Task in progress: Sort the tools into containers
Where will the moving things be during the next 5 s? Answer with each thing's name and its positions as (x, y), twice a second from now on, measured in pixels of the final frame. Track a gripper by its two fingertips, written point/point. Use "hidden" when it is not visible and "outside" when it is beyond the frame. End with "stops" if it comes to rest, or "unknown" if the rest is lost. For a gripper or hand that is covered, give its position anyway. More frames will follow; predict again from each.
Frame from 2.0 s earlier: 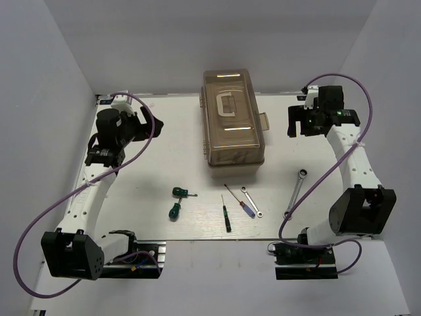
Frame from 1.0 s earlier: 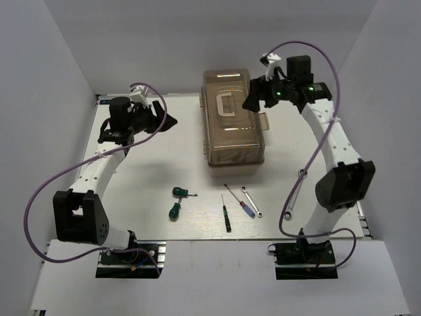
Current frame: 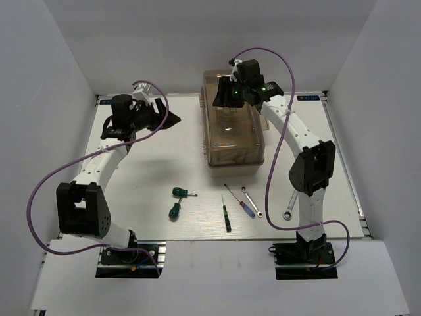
beige toolbox with translucent lid: (233, 120) (233, 120) (232, 121) (230, 121) (230, 122) (228, 122) (227, 122) (227, 122) (227, 122) (227, 122) (223, 119)
robot's left gripper: (170, 119)/(180, 119) (170, 111)/(180, 111) (178, 101)/(187, 101) (199, 102)/(206, 101) (210, 100)/(216, 98) (212, 99)/(219, 97) (217, 99)/(221, 97) (220, 102)/(223, 101) (220, 102)/(222, 101) (220, 101)/(222, 100) (202, 93)/(204, 92)
robot's right gripper: (214, 105)/(223, 105) (215, 108)/(223, 109) (219, 109)/(221, 110) (219, 107)/(220, 107) (219, 108)/(219, 108) (218, 108)/(219, 108) (216, 107)/(219, 108) (257, 93)/(267, 96) (258, 125)/(269, 130) (260, 131)/(260, 131) (263, 127)/(263, 127)

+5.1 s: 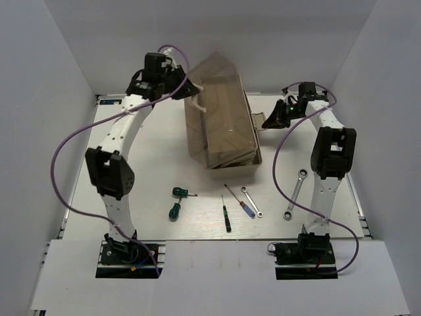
beige toolbox with translucent lid: (222, 118) (218, 118) (214, 124) (210, 129) stops
large silver wrench: (295, 194) (295, 194) (295, 194) (295, 194) (295, 194) (296, 195) (296, 195) (295, 193) (293, 174) (294, 147) (263, 133)
robot's left gripper: (195, 92)/(197, 91) (164, 109)/(171, 106) (151, 116)/(163, 110) (129, 130)/(143, 122) (141, 169)/(148, 167) (147, 187)/(160, 185) (151, 185)/(163, 184) (154, 181)/(166, 180) (155, 181)/(167, 180) (157, 179)/(169, 179) (166, 159)/(177, 161)
robot's right gripper: (264, 126)/(264, 127) (272, 123)/(273, 123) (273, 117)/(281, 123) (285, 120)/(297, 123) (298, 166)/(308, 166) (292, 191)/(307, 192) (296, 197)/(301, 198) (295, 195)/(298, 196) (292, 182)/(295, 182) (293, 153)/(296, 154) (258, 121)/(260, 121)

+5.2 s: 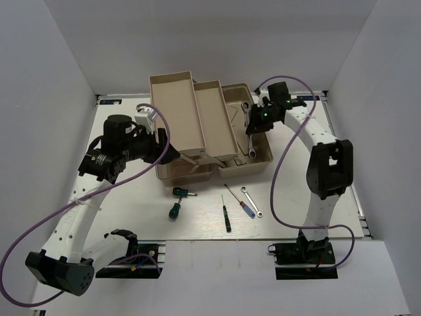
large silver wrench: (249, 130) (248, 140) (247, 145) stops
small silver wrench: (251, 202) (251, 202) (251, 202) (251, 202) (251, 202) (252, 202) (253, 199) (255, 195) (257, 191) (252, 165) (244, 137)
robot's left gripper: (168, 151)/(180, 154) (180, 145)/(187, 147) (178, 179)/(184, 182) (173, 199)/(181, 202) (175, 200)/(183, 204) (176, 203)/(185, 206) (178, 204)/(187, 208) (177, 208)/(187, 212) (171, 210)/(185, 214) (171, 208)/(186, 211) (169, 211)/(184, 213)
robot's right gripper: (248, 132)/(250, 132) (252, 125)/(255, 124) (259, 199)/(263, 194) (249, 195)/(255, 190) (247, 197)/(254, 192) (251, 201)/(257, 196) (250, 200)/(252, 199) (253, 200)/(253, 200) (255, 189)/(255, 189) (252, 153)/(252, 153) (242, 133)/(249, 130)

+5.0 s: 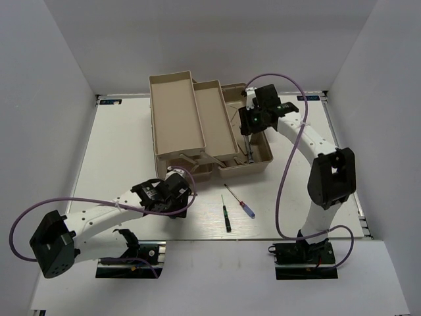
stubby green screwdriver: hidden (176, 209) hidden hidden (218, 134) stops
stubby green screwdriver: (184, 193) (184, 193) (184, 193) (184, 193) (184, 193) (184, 193) (184, 193) hidden hidden (203, 206) (216, 194)
robot's left gripper: (169, 211)/(184, 213) (171, 209)/(181, 211) (186, 209)/(193, 213) (233, 149)/(241, 153) (217, 126)/(233, 131) (187, 121)/(192, 122) (149, 140)/(166, 138) (146, 144)/(164, 141) (145, 145)/(163, 143) (145, 146)/(163, 143) (162, 149)/(179, 150)
robot's right gripper: (242, 133)/(249, 130) (248, 142)/(258, 140) (257, 149)/(257, 149) (261, 165)/(261, 165) (250, 197)/(250, 183) (222, 210)/(219, 196) (192, 197)/(191, 184) (184, 199)/(185, 184) (178, 197)/(179, 187) (191, 211)/(190, 203) (209, 198)/(209, 190)

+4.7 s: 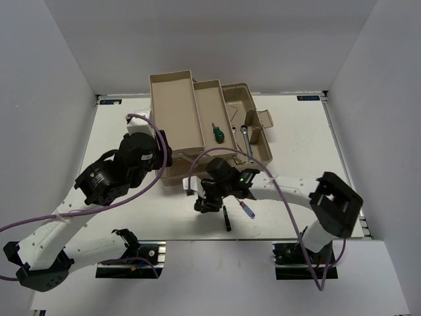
stubby green screwdriver: (203, 206) (226, 177) (232, 144) (218, 135) (210, 148) (207, 153) stops
thin green and black screwdriver: (226, 215) (226, 215) (226, 215) (226, 215) (226, 215) (227, 211) (227, 205) (230, 192) hidden (182, 117) (187, 117)
robot's left gripper: (152, 149)/(170, 148) (176, 151)/(186, 153) (201, 177)/(211, 183) (215, 199)/(227, 205) (225, 214)/(236, 216) (221, 216)/(232, 217) (219, 220)/(221, 220) (231, 186)/(233, 187) (187, 128)/(189, 128) (173, 112)/(185, 111) (147, 112)/(167, 109)
robot's right gripper: (201, 211)/(200, 203) (226, 183)/(228, 175) (225, 138)/(229, 132) (219, 128)/(231, 119) (246, 115)/(260, 112) (251, 130)/(264, 128) (265, 144)/(269, 142) (269, 199)/(277, 190) (265, 214)/(271, 204) (251, 207)/(262, 197) (245, 213)/(254, 203)

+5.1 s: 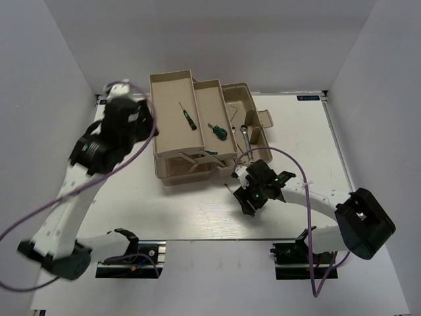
beige toolbox with translucent lid: (209, 128) (209, 128) (209, 128) (209, 128) (209, 128) (209, 128) (209, 128) (209, 128) (209, 128) (210, 119) (212, 122)
stubby green screwdriver: (218, 132) (218, 132) (218, 132) (218, 132) (218, 132) (218, 132) (218, 132) (219, 132) (219, 132) (232, 122) (245, 124)
thin green and black screwdriver: (188, 117) (190, 117) (190, 117) (190, 117) (190, 117) (190, 117) (190, 117) (190, 117) (190, 116) (207, 101) (232, 109)
blue-handled screwdriver: (241, 202) (240, 198) (236, 201) (208, 150) (186, 132) (180, 127) (180, 127) (180, 127) (180, 126) (200, 107) (227, 116)
robot's left gripper: (133, 129)/(153, 124) (126, 181)/(142, 171) (143, 190)/(158, 179) (145, 193)/(159, 183) (141, 203)/(156, 194) (151, 200)/(152, 199) (146, 205)/(159, 197) (146, 207)/(158, 199) (160, 205)/(161, 204) (171, 197)/(174, 195) (170, 168)/(173, 164)
robot's right gripper: (244, 212)/(253, 203) (246, 203)/(248, 201) (243, 207)/(244, 204) (216, 157)/(217, 153) (181, 130)/(186, 122) (195, 155)/(195, 155) (192, 193)/(186, 176) (180, 187)/(176, 174) (180, 178)/(180, 178) (183, 159)/(183, 159) (196, 163)/(196, 163)

